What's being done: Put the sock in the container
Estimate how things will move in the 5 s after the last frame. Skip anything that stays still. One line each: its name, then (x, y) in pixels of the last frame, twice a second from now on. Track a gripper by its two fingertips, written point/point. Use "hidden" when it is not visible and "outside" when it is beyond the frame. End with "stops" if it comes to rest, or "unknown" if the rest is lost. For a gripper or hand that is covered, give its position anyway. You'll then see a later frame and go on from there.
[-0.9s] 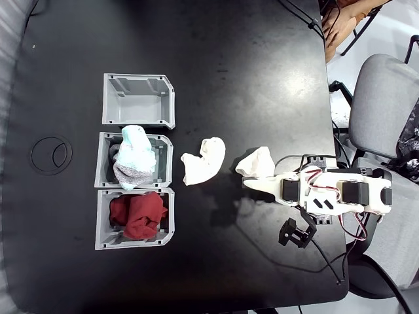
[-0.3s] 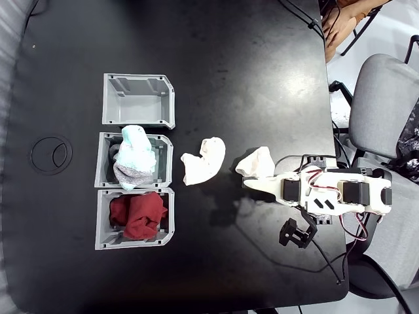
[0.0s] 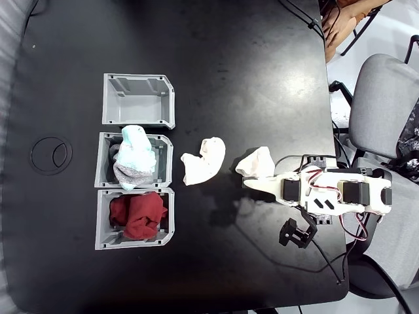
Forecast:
white sock: (204, 162) (204, 162) (204, 162) (204, 162) (204, 162) (205, 162) (202, 148) (190, 112) (154, 89) (143, 95) (133, 99)
gripper: (243, 185)/(243, 185) (249, 184)/(249, 184) (219, 165)/(219, 165) (196, 157)/(198, 157) (199, 155)/(217, 154) (193, 158)/(209, 157) (185, 151)/(186, 151) (182, 96)/(184, 96) (138, 63)/(140, 64) (131, 75)/(133, 76) (128, 80)/(142, 85)

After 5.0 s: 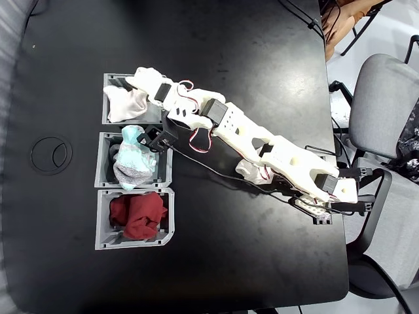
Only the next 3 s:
white sock: (133, 99) (145, 102) stops
gripper: (128, 80)/(142, 85) (136, 82)/(157, 90) (147, 118)/(147, 118) (146, 142)/(146, 142) (207, 158)/(207, 158) (251, 175)/(251, 174) (243, 175)/(243, 175)

